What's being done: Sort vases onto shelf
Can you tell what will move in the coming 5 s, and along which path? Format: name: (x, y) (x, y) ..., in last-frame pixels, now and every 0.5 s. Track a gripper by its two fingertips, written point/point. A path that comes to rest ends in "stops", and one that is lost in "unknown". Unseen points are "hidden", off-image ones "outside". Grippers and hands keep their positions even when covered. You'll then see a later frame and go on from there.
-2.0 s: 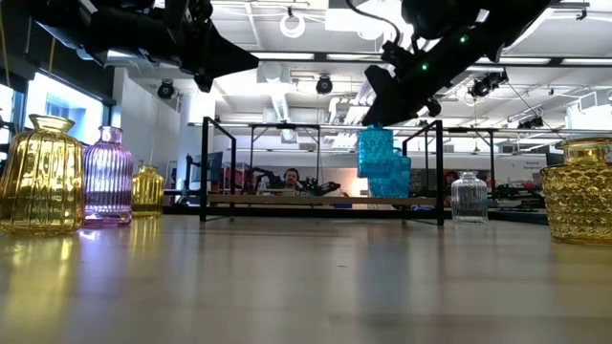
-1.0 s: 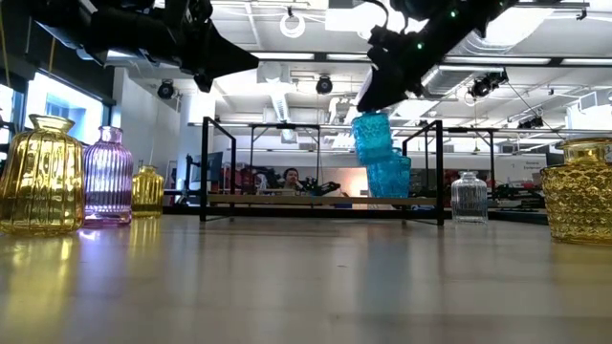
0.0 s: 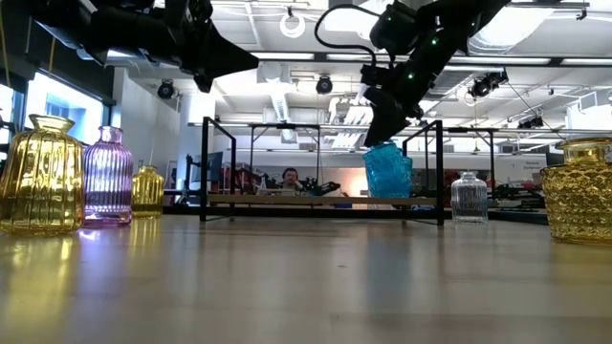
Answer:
blue square glass vase: (384, 167) (386, 168) (391, 167) (392, 166) (383, 166) (374, 168) (369, 169) (370, 169) (371, 169) (376, 169) (384, 169)
robot's right gripper: (366, 146)/(370, 146) (367, 148)/(373, 148) (372, 150)/(377, 149) (371, 146)/(376, 146) (366, 142)/(373, 142) (354, 147)/(361, 148) (355, 149)/(366, 149) (354, 120)/(364, 119) (352, 136)/(354, 136) (366, 145)/(366, 145) (362, 126)/(363, 126)

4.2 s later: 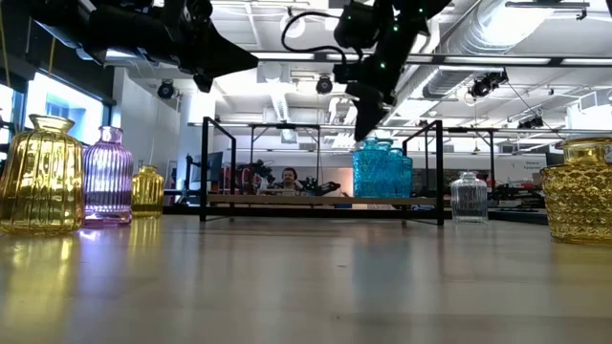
blue square glass vase: (371, 169) (379, 169) (387, 169) (395, 169) (396, 169) (398, 169) stops
robot's right gripper: (356, 142)/(357, 141) (364, 140)/(364, 140) (360, 141)/(360, 141) (374, 154)/(374, 154) (385, 145)/(385, 145) (378, 144)/(378, 144) (382, 154)/(382, 154) (385, 151)/(385, 151) (393, 110)/(393, 110) (394, 144)/(394, 144) (396, 150)/(396, 150)

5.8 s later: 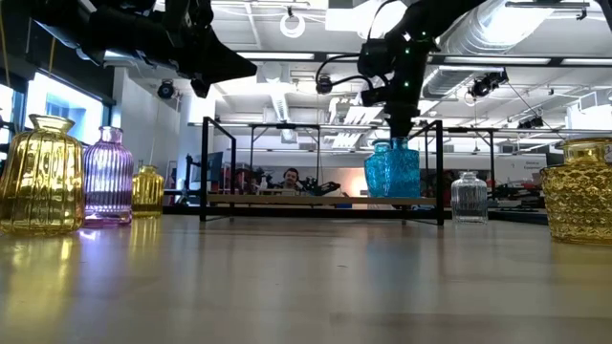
robot's left gripper: (257, 71)/(257, 71) (257, 71)/(257, 71) (257, 71)/(257, 71) (257, 71)/(257, 71) (257, 72)/(257, 72) (257, 72)/(257, 72) (257, 72)/(257, 72) (255, 65)/(255, 64) (223, 82)/(223, 81) (134, 104)/(136, 95) (109, 122)/(115, 114)
robot's right gripper: (392, 155)/(392, 155) (389, 155)/(389, 155) (377, 136)/(377, 136) (383, 141)/(384, 141) (382, 141)/(382, 141) (388, 144)/(388, 144) (387, 115)/(387, 115) (367, 87)/(367, 87) (368, 70)/(368, 70) (367, 54)/(367, 54) (368, 52)/(368, 52)

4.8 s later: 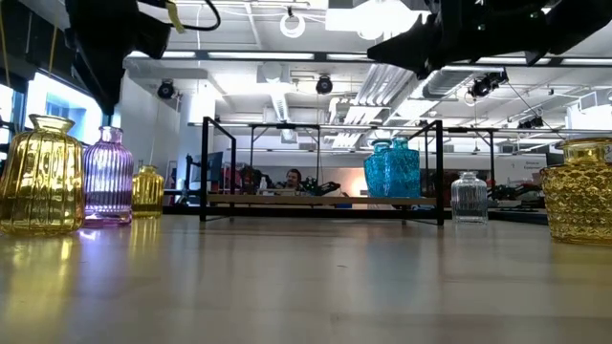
purple ribbed glass vase: (108, 178) (112, 179) (116, 180) (118, 180) (118, 180) (120, 178) (141, 164) (200, 136) (280, 130) (314, 157) (324, 164)
robot's left gripper: (110, 115)/(115, 104) (112, 135)/(116, 132) (117, 129)/(120, 127) (117, 134)/(122, 131) (121, 138)/(123, 136) (122, 139)/(122, 136) (137, 126)/(138, 121) (203, 95)/(204, 87) (275, 99)/(277, 94) (310, 128)/(313, 125) (318, 135)/(322, 133)
robot's right gripper: (368, 52)/(368, 52) (368, 55)/(368, 55) (368, 56)/(368, 56) (368, 56)/(368, 56) (368, 59)/(368, 59) (368, 60)/(368, 60) (368, 60)/(368, 60) (368, 60)/(368, 60) (395, 41)/(395, 41) (409, 40)/(409, 40) (409, 42)/(409, 42)

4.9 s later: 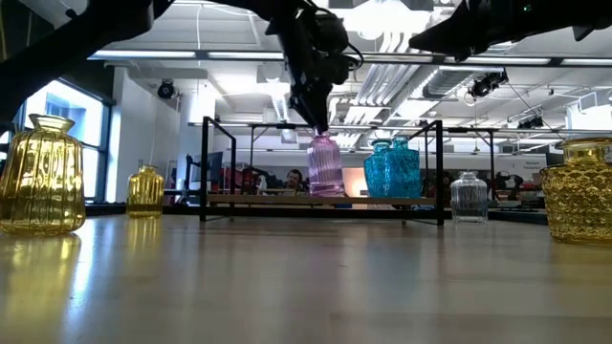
purple ribbed glass vase: (324, 164) (321, 163) (321, 163) (321, 163) (321, 163) (321, 163) (318, 163) (318, 163) (318, 164) (330, 166) (345, 168)
robot's left gripper: (317, 136)/(321, 133) (321, 135)/(327, 132) (340, 95)/(342, 92) (325, 94)/(325, 93) (264, 81)/(265, 81) (251, 82)/(251, 82) stops
robot's right gripper: (409, 42)/(409, 42) (409, 43)/(409, 43) (409, 47)/(409, 47) (384, 62)/(385, 64) (330, 77)/(341, 81) (313, 115)/(326, 116) (312, 129)/(326, 130) (309, 130)/(320, 132) (312, 130)/(316, 131) (325, 136)/(330, 136) (338, 139)/(343, 138)

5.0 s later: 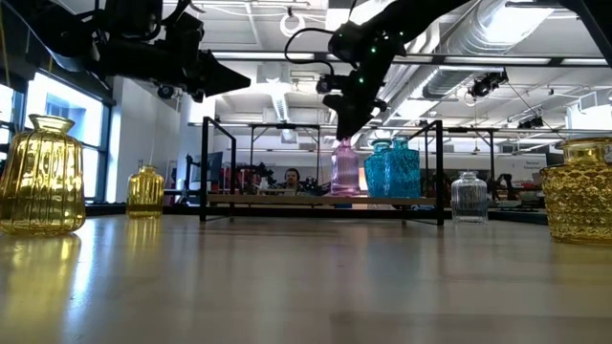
robot's right gripper: (338, 139)/(343, 138) (342, 141)/(347, 140) (343, 142)/(348, 141) (343, 142)/(348, 141) (344, 142)/(349, 141) (341, 141)/(349, 140) (339, 126)/(347, 124) (363, 135)/(364, 135) (357, 145)/(357, 145) (353, 142)/(353, 142) (305, 120)/(305, 120)

